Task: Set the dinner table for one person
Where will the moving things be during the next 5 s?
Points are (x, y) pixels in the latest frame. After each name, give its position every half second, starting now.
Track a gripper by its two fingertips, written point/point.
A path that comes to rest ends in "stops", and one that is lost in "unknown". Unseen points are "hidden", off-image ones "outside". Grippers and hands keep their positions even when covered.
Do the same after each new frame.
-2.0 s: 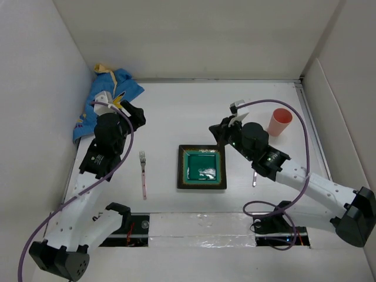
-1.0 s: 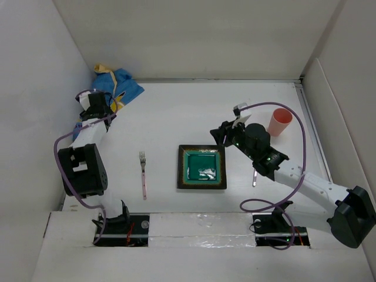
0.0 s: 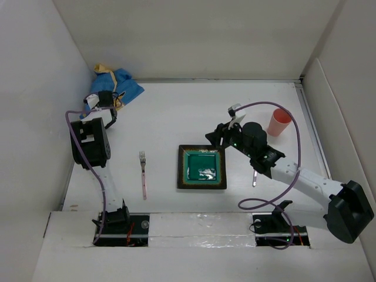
blue Pikachu placemat: (107, 99) (122, 100) (155, 98) (156, 98) (156, 98) (156, 98) (155, 94) (150, 75) (170, 110) (178, 112) (179, 112)
robot's left gripper: (103, 128)/(106, 125) (147, 109)/(149, 108) (190, 93)/(195, 92) (165, 97)/(177, 92) (126, 114)/(135, 103) (126, 103)/(132, 94) (129, 91)/(130, 90) (119, 30)/(126, 25) (140, 103)/(149, 98) (125, 128)/(132, 123) (129, 144)/(133, 138)
robot's right gripper: (205, 135)/(213, 131) (206, 135)/(213, 131) (212, 133)/(212, 133) (200, 133)/(212, 131) (192, 130)/(202, 129) (192, 129)/(196, 128) (194, 115)/(194, 115) (211, 92)/(211, 92) (217, 118)/(217, 118) (219, 131)/(219, 131) (221, 126)/(221, 126)

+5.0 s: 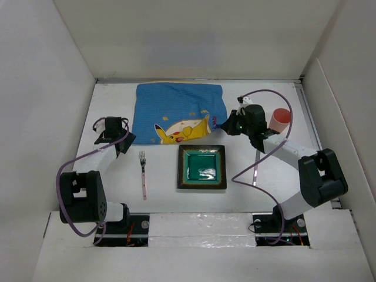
blue Pikachu placemat: (179, 112) (179, 112) (179, 112) (179, 112) (177, 110) (174, 120) (173, 123) (173, 123) (173, 123) (174, 123) (182, 123)
robot's left gripper: (129, 145)/(133, 138) (131, 144)/(134, 138) (133, 144)/(135, 140) (132, 145)/(134, 142) (128, 124)/(128, 122) (126, 126)/(127, 125) (132, 130)/(133, 129) (134, 130)/(134, 129) (134, 130)/(134, 129) (134, 130)/(135, 129) (128, 115)/(129, 114)
robot's right gripper: (221, 126)/(221, 126) (220, 127)/(220, 127) (221, 127)/(221, 127) (221, 127)/(221, 127) (222, 126)/(222, 126) (221, 140)/(232, 139) (225, 151)/(235, 152) (223, 146)/(229, 149) (223, 145)/(226, 146) (226, 142)/(226, 142) (229, 114)/(229, 114)

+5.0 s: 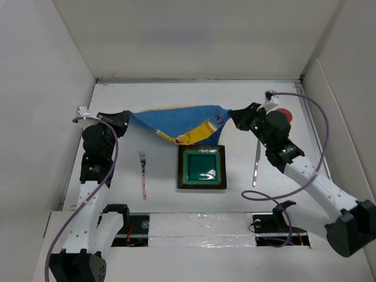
blue Pikachu placemat: (182, 123) (201, 122) (192, 115) (194, 87) (195, 103) (196, 108) (196, 112) stops
pink cup: (280, 122) (280, 122) (280, 122) (280, 122) (280, 122) (280, 122) (280, 122) (280, 122) (280, 122) (277, 115) (270, 95)
robot's left gripper: (127, 111)/(127, 110) (111, 78)/(111, 77) (130, 73)/(131, 72) (133, 73)/(134, 71) (147, 133)/(147, 132) (147, 134)/(148, 133) (145, 138)/(146, 136) (144, 125)/(145, 123) (141, 118)/(146, 119) (148, 133)/(154, 134) (149, 134)/(155, 134)
robot's right gripper: (230, 111)/(230, 111) (278, 84)/(278, 84) (249, 75)/(249, 75) (252, 68)/(252, 68) (242, 124)/(242, 124) (245, 131)/(245, 131) (246, 133)/(247, 134) (249, 123)/(249, 123) (272, 102)/(280, 105) (271, 113)/(276, 114) (268, 93)/(268, 93)

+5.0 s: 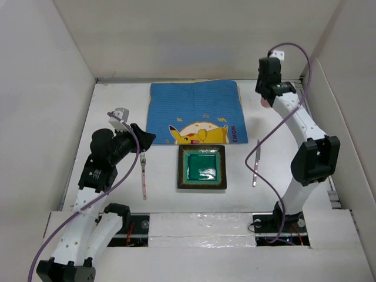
pink cup: (270, 93) (240, 70) (229, 77) (230, 82) stops
square green plate: (201, 167) (201, 167) (201, 167) (201, 167) (201, 167) (201, 167) (201, 167) (201, 167) (201, 167) (201, 167) (194, 133)
robot's right gripper: (266, 86)/(266, 86) (237, 64)/(237, 64) (225, 73)/(225, 73) (224, 78)/(226, 78) (222, 66)/(231, 65) (227, 91)/(227, 91) (220, 165)/(228, 164) (218, 176)/(225, 176) (219, 173)/(220, 173) (218, 161)/(218, 161) (208, 129)/(208, 129)

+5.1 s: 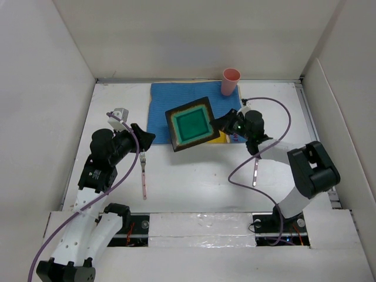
square green plate: (192, 124) (192, 109) (193, 112) (192, 115) stops
pink-handled knife: (257, 163) (257, 163) (257, 163) (257, 163) (257, 163) (257, 163) (257, 163) (257, 163) (255, 163) (245, 171) (234, 162)
robot's left gripper: (147, 134)/(154, 134) (147, 134)/(155, 135) (147, 134)/(155, 134) (147, 134)/(155, 134) (147, 134)/(155, 134) (147, 133)/(155, 134) (150, 130)/(160, 127) (141, 119)/(152, 119) (140, 119)/(153, 117) (136, 122)/(151, 122) (144, 135)/(158, 136)
robot's right gripper: (210, 122)/(210, 122) (210, 109)/(210, 110) (209, 114)/(210, 114) (208, 114)/(209, 116) (211, 117)/(214, 120) (220, 116)/(220, 116) (249, 155)/(257, 158) (252, 163)/(260, 168) (253, 165)/(257, 167) (243, 171)/(244, 171) (241, 173)/(242, 174)

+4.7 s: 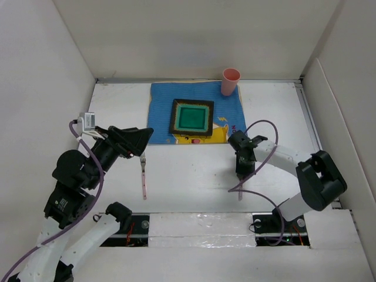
pink-handled knife: (240, 176) (229, 150) (223, 124) (220, 110) (220, 113) (220, 116) stops
pink-handled fork: (143, 175) (143, 175) (143, 175) (143, 175) (143, 175) (143, 175) (143, 175) (143, 175) (144, 175) (145, 174) (147, 154)
robot's left gripper: (138, 127)/(153, 127) (146, 140)/(150, 140) (142, 137)/(147, 137) (143, 137)/(148, 137) (143, 137)/(148, 137) (142, 137)/(149, 136) (147, 143)/(156, 141) (143, 166)/(155, 162) (139, 178)/(149, 173) (145, 177)/(147, 176) (145, 155)/(148, 154)
robot's right gripper: (242, 179)/(243, 179) (230, 153)/(231, 153) (222, 122)/(223, 122) (219, 117)/(220, 117) (220, 119)/(221, 119) (221, 120)/(224, 120) (220, 112)/(220, 112) (228, 125)/(229, 125) (233, 121)/(235, 121) (236, 119)/(237, 119) (237, 121)/(238, 121)

